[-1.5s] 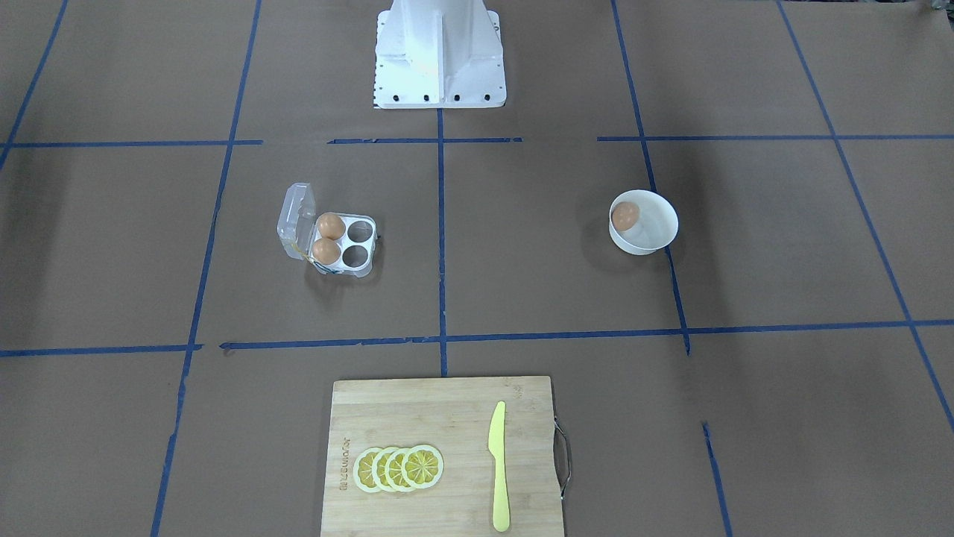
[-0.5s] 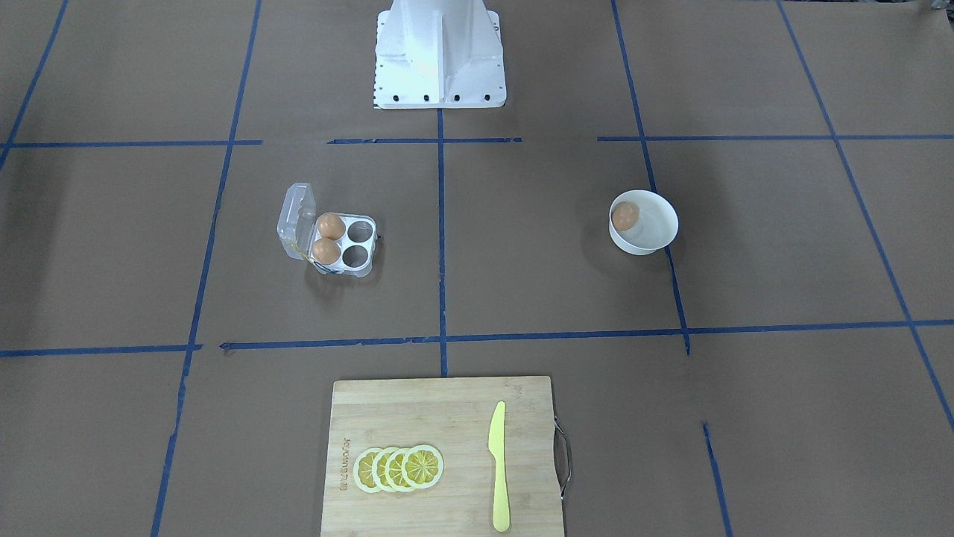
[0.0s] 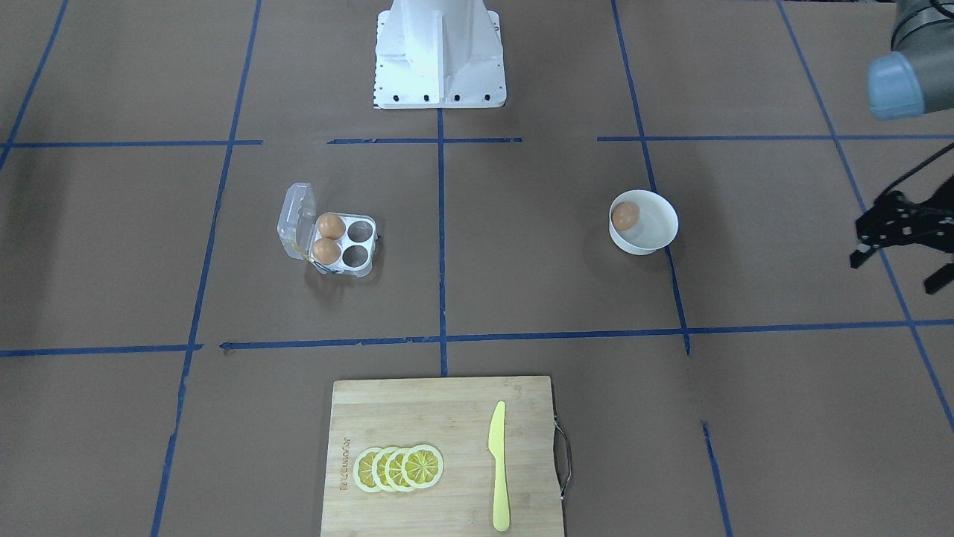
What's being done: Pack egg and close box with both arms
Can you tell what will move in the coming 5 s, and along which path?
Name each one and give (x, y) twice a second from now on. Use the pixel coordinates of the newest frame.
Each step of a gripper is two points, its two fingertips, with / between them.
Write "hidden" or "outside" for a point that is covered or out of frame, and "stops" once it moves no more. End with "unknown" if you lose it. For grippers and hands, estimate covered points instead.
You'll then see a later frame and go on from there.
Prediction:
robot's left gripper: (927, 290)/(858, 265) (762, 259)/(705, 253) (692, 223)/(642, 223) (662, 211)/(620, 211) (661, 214)/(624, 215) (659, 218)/(623, 220) (655, 219)/(619, 220) (648, 216)/(613, 216) stops

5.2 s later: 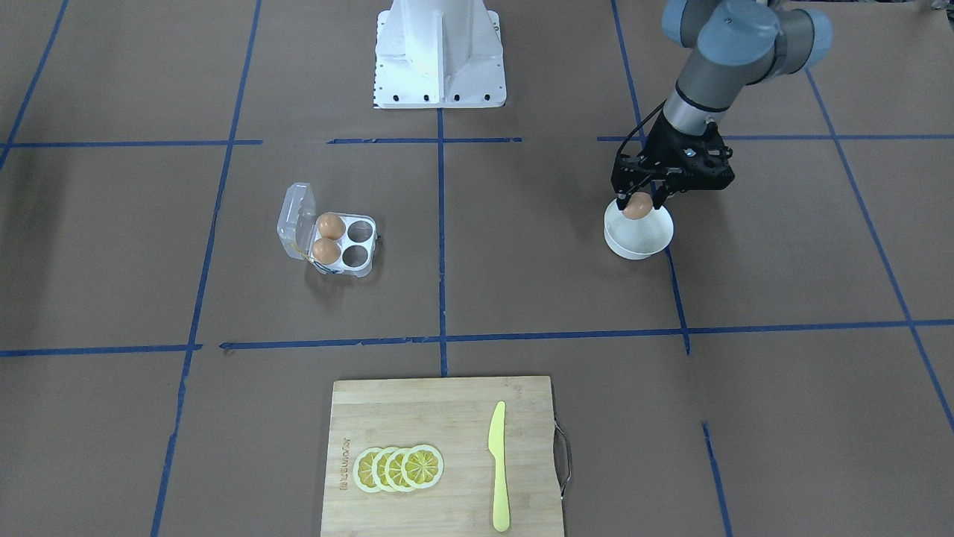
brown egg: (638, 206) (538, 205) (437, 205) (383, 210) (370, 219) (358, 228) stops
robot's left gripper: (653, 207)/(621, 207) (618, 202)/(585, 199) (458, 199)/(428, 193) (376, 214)/(345, 207) (364, 221)/(334, 214) (374, 222)/(329, 209) (413, 224)/(363, 210) (512, 213)/(455, 200) (635, 236)/(574, 224) (724, 257)/(660, 243) (791, 264)/(726, 247)
robot's right gripper: outside outside outside outside outside outside outside (90, 229)/(41, 229) (227, 218)/(214, 219) (324, 211)/(324, 211) (378, 218)/(377, 218)

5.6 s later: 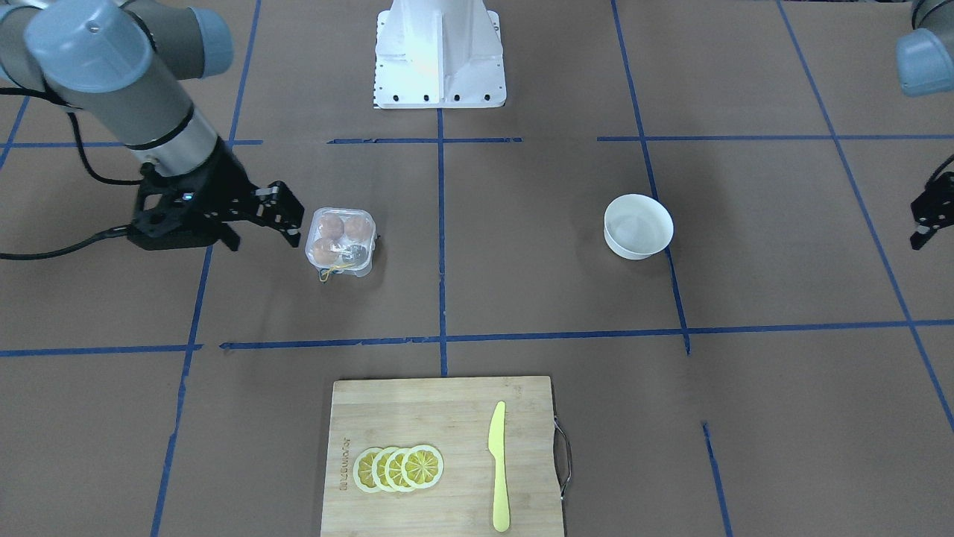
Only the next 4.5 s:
robot's left gripper: outside/(917, 247) outside outside outside outside outside outside stops
robot's right gripper: (291, 240)/(236, 244) (64, 242)/outside outside outside outside outside stops

